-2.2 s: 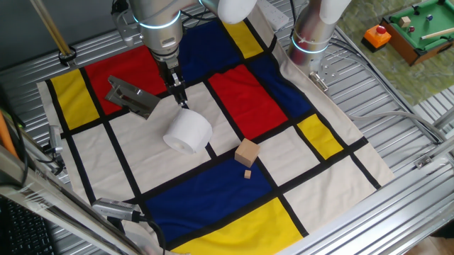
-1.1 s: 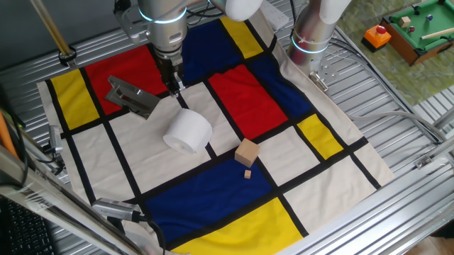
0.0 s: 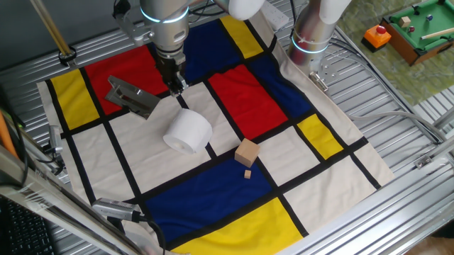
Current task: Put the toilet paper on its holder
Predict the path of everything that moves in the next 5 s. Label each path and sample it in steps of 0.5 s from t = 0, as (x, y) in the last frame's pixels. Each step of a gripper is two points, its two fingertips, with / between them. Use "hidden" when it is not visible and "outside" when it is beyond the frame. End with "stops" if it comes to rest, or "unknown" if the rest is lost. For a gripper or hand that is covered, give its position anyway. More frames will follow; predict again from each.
gripper: (175, 94)/(175, 94) (175, 93)/(175, 93) (175, 94)/(175, 94) (177, 99)/(177, 99) (177, 117)/(177, 117) (178, 119)/(178, 119) (181, 120)/(181, 120) (182, 120)/(182, 120) (182, 119)/(182, 119) (188, 121)/(176, 116) (194, 123)/(169, 113)

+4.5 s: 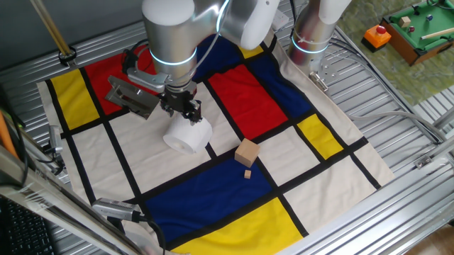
gripper: (189, 122)/(175, 116) (195, 123)/(168, 112) (194, 125)/(166, 113) (196, 127)/(168, 114) (197, 129)/(170, 117) (197, 130)/(170, 118) (197, 131)/(170, 119) (197, 132)/(170, 120) (197, 133)/(171, 121) (199, 135)/(173, 123) (201, 135)/(175, 123)

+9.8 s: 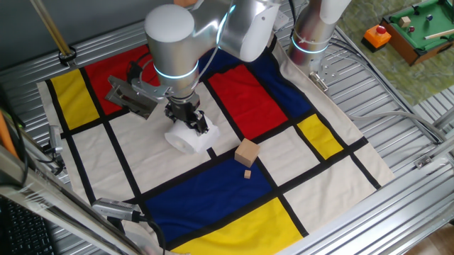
white toilet paper roll: (190, 132) (189, 132) (189, 135) (188, 136) (188, 135) (188, 133) (188, 132) (185, 128) (181, 122) (176, 118) (170, 112)
gripper: (199, 133)/(176, 122) (199, 132)/(174, 125) (198, 130)/(171, 129) (198, 127)/(172, 133) (196, 124)/(173, 137) (195, 122)/(175, 138) (197, 119)/(178, 136) (194, 117)/(175, 134) (190, 111)/(171, 128) (183, 106)/(165, 123) (177, 99)/(160, 116)

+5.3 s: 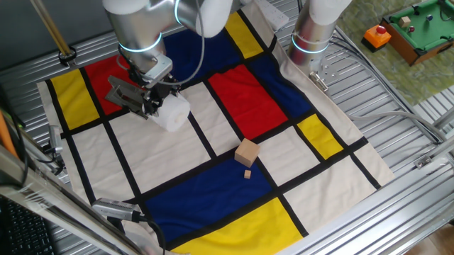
white toilet paper roll: (167, 109) (163, 108) (160, 106) (159, 105) (157, 103) (156, 102) (155, 101) stops
gripper: (174, 97)/(156, 114) (169, 95)/(152, 113) (167, 93)/(150, 111) (164, 92)/(148, 110) (164, 91)/(148, 109) (163, 90)/(147, 107) (162, 89)/(146, 107) stops

